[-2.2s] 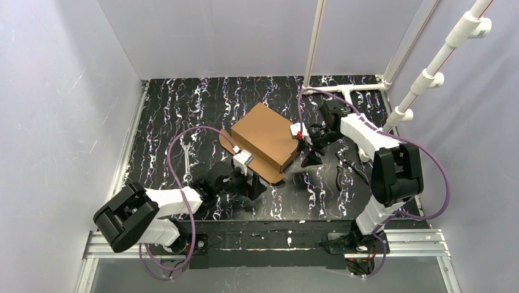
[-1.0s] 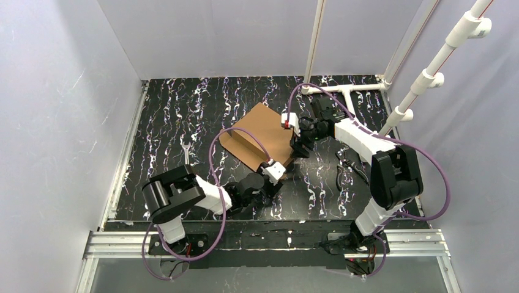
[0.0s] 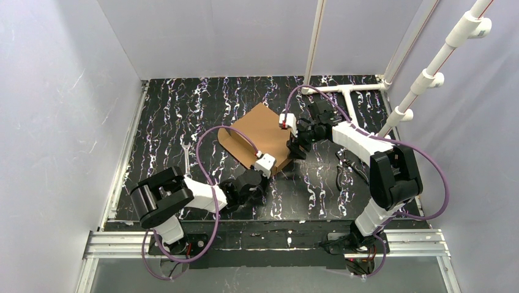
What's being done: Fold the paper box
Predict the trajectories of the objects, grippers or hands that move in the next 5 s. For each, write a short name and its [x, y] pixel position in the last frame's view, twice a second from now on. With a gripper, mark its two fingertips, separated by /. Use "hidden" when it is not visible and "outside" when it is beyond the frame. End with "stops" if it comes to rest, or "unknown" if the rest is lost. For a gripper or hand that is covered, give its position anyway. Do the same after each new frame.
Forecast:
brown cardboard box: [258, 140] [259, 141] [262, 143] [261, 143] [257, 149] [260, 154] stops
robot's left gripper: [271, 176]/[272, 176] [272, 175]/[275, 178] [227, 139]/[248, 141] [228, 121]/[243, 119] [226, 141]/[234, 138] [215, 161]/[230, 153] [227, 109]/[247, 111] [239, 119]/[256, 119] [240, 118]/[255, 118] [241, 122]/[256, 121] [241, 123]/[255, 121]
robot's right gripper: [288, 157]/[290, 143] [289, 155]/[291, 141] [298, 158]/[301, 152] [302, 149]/[302, 149] [296, 144]/[296, 144] [293, 139]/[298, 134] [303, 160]/[314, 146] [299, 147]/[313, 136] [301, 151]/[312, 139] [295, 152]/[304, 141] [295, 149]/[303, 142]

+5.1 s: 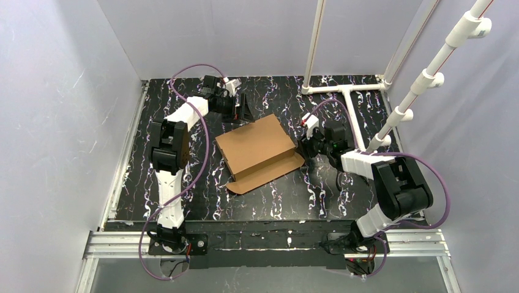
brown cardboard box: [259, 153] [259, 153] [259, 153] [259, 153] [236, 159] [230, 161] [230, 159] [236, 154] stops
robot's left gripper: [241, 123]/[255, 121] [241, 129]/[255, 126] [228, 119]/[243, 114] [208, 136]/[225, 129] [204, 165]/[211, 161] [181, 156]/[201, 145] [198, 146]/[208, 139] [214, 128]/[224, 123] [237, 150]/[246, 149] [261, 182]/[271, 186] [265, 175]/[275, 178]
robot's right gripper: [295, 149]/[303, 142] [296, 148]/[301, 144] [299, 147]/[305, 143] [299, 144]/[303, 142] [271, 162]/[273, 159] [275, 136]/[285, 120] [259, 136]/[271, 128] [262, 129]/[274, 123] [273, 139]/[286, 133] stops

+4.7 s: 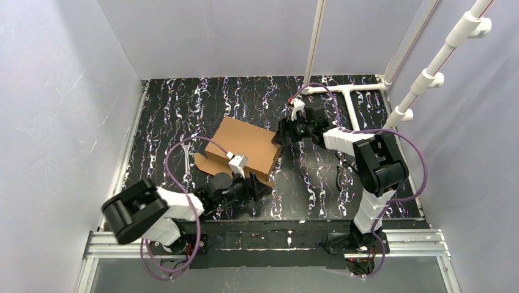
robot's left gripper: [261, 182]/[271, 186] [265, 175]/[275, 178] [268, 181]/[278, 184] [266, 179]/[277, 182] [267, 179]/[278, 181] [267, 178]/[279, 181] [264, 177]/[276, 180] [253, 174]/[264, 180] [255, 186]/[262, 191] [247, 188]/[257, 193] [250, 184]/[261, 188]
robot's right gripper: [272, 140]/[286, 134] [272, 140]/[284, 136] [272, 140]/[284, 137] [271, 140]/[283, 138] [271, 140]/[283, 138] [272, 140]/[283, 138] [272, 140]/[283, 138] [272, 145]/[282, 144] [270, 148]/[280, 150] stops

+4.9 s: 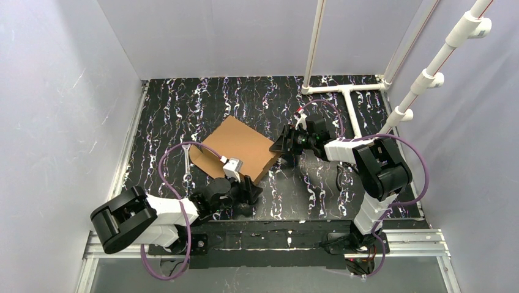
robot's left gripper: [251, 184]/[262, 188] [253, 185]/[263, 189] [251, 184]/[262, 187] [251, 181]/[262, 187] [247, 169]/[258, 175] [237, 191]/[250, 202] [234, 186]/[246, 196] [240, 188]/[245, 192] [243, 188]/[245, 189] [242, 182]/[251, 187] [245, 186]/[251, 191]
robot's right gripper: [270, 148]/[281, 150] [270, 148]/[281, 150] [270, 148]/[281, 150] [270, 147]/[281, 150] [272, 146]/[283, 146] [278, 148]/[288, 136] [280, 153]/[284, 136] [279, 154]/[282, 137] [274, 158]/[277, 141] [265, 151]/[270, 136] [264, 151]/[270, 136]

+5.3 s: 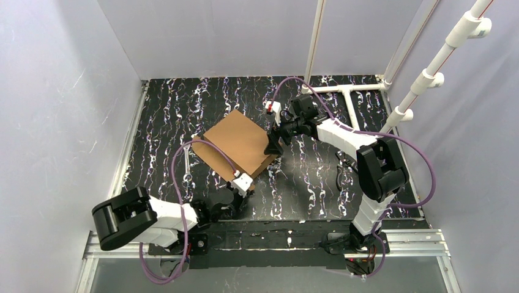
robot's left gripper: [246, 188]/[249, 191] [247, 184]/[248, 185] [246, 186]/[247, 186] [247, 186]/[247, 186] [248, 182]/[249, 183] [247, 182]/[248, 182] [246, 183]/[247, 183] [247, 181]/[248, 182] [246, 180]/[247, 180] [252, 183]/[253, 183] [257, 185]/[258, 186]

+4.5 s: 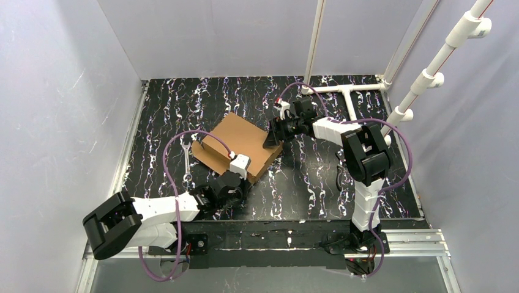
robot's left gripper: [250, 182]/[251, 182] [256, 185]/[257, 185] [258, 185]/[260, 186] [258, 185]/[261, 186] [258, 185]/[261, 186] [255, 187]/[258, 188] [256, 187]/[257, 188] stops

